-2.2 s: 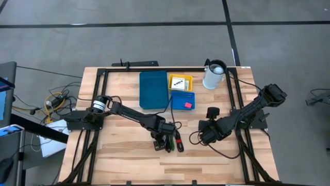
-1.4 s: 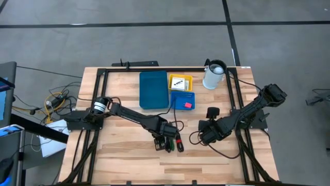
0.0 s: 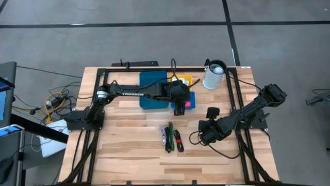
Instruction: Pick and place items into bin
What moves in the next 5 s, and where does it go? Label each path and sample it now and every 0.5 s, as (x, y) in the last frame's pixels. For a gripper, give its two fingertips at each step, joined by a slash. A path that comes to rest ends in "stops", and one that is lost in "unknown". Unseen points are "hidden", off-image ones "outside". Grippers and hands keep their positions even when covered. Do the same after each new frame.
black cable with red strap: (178, 141) (178, 141) (178, 141) (178, 141) (178, 140) (178, 139) (176, 138) (166, 127) (157, 116) (156, 117) (157, 121)
robot's left gripper: (185, 96)/(186, 103) (178, 105)/(180, 112) (167, 107)/(169, 115) (149, 109)/(151, 117) (143, 117)/(142, 124) (143, 118)/(142, 125) (142, 119)/(141, 126) (143, 115)/(142, 122) (145, 113)/(146, 120) (150, 110)/(151, 117) (153, 115)/(153, 122)
robot's right gripper: (205, 127)/(206, 118) (196, 132)/(198, 123) (192, 145)/(193, 136) (188, 152)/(189, 143) (179, 140)/(182, 132) (176, 140)/(180, 133) (176, 135)/(177, 134) (165, 126)/(166, 125) (154, 113)/(155, 111) (153, 117)/(154, 116) (154, 118)/(155, 117)

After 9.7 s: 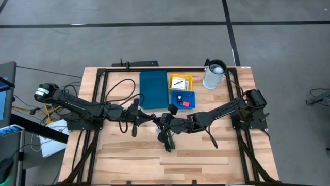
black cable with red strap: (157, 121) (157, 121) (153, 112) (149, 103) (148, 97) (157, 102) stops
robot's left gripper: (153, 117)/(153, 118) (153, 117)/(153, 117) (153, 113)/(153, 113) (153, 105)/(153, 105) (151, 92)/(151, 92) (149, 88)/(150, 90) (151, 108)/(151, 111) (146, 121)/(145, 124) (153, 124)/(151, 129) (158, 132)/(154, 137) (159, 128)/(156, 134)
robot's right gripper: (153, 122)/(154, 120) (153, 122)/(154, 120) (152, 122)/(154, 117) (152, 124)/(156, 115) (153, 124)/(156, 115) (154, 123)/(157, 115) (166, 126)/(170, 118) (183, 131)/(188, 124) (197, 117)/(201, 109) (204, 117)/(205, 109) (203, 118)/(205, 110)

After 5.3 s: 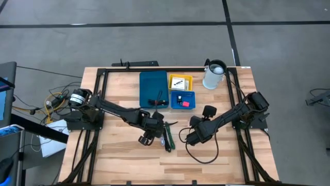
white bundled cable: (160, 136) (161, 136) (161, 136) (161, 135) (160, 131) hidden hidden (145, 92) stops
robot's left gripper: (159, 130)/(156, 135) (159, 130)/(156, 136) (159, 133)/(156, 138) (158, 134)/(157, 136) (154, 126)/(154, 126) (152, 95)/(152, 95) (149, 83)/(149, 85) (157, 106)/(155, 110) (159, 123)/(156, 126) (161, 128)/(158, 131) (163, 132)/(160, 134)
robot's right gripper: (203, 121)/(206, 113) (199, 124)/(202, 116) (199, 124)/(202, 116) (198, 125)/(200, 117) (197, 125)/(200, 117) (196, 126)/(199, 118) (194, 129)/(197, 120) stops

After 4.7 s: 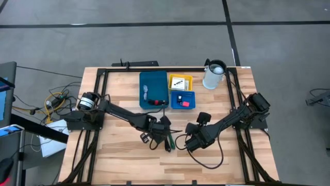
black bundled cable: (166, 139) (166, 139) (166, 139) (167, 139) (164, 133) (159, 106) (157, 85) (162, 85) (155, 85) (155, 90) (154, 93)
robot's left gripper: (162, 130)/(159, 133) (164, 131)/(161, 134) (163, 132)/(160, 134) (164, 134)/(161, 136) (159, 129)/(159, 129) (156, 107)/(156, 107) (150, 84)/(150, 85) (156, 86)/(156, 87) (149, 86)/(149, 87) (149, 87)/(150, 90) (159, 99)/(157, 105)

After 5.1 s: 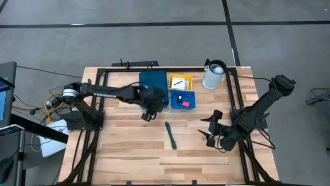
green bundled cable: (171, 135) (171, 135) (171, 135) (171, 135) (170, 135) (168, 136) hidden (157, 90) (157, 87) (158, 94) (158, 94)
robot's left gripper: (161, 104)/(159, 109) (164, 112)/(161, 117) (168, 126)/(164, 130) (169, 128)/(164, 131) (166, 128)/(164, 130) (162, 130)/(162, 130) (155, 112)/(155, 112) (144, 81)/(144, 81) (148, 83)/(148, 83) (151, 83)/(152, 86) (147, 73)/(149, 78)
robot's right gripper: (198, 130)/(200, 121) (197, 128)/(200, 119) (197, 129)/(200, 119) (197, 129)/(200, 119) (197, 129)/(200, 119) (197, 129)/(200, 119) (197, 129)/(200, 119) (197, 129)/(200, 119) (197, 129)/(200, 119) (197, 129)/(200, 119) (199, 123)/(203, 113)

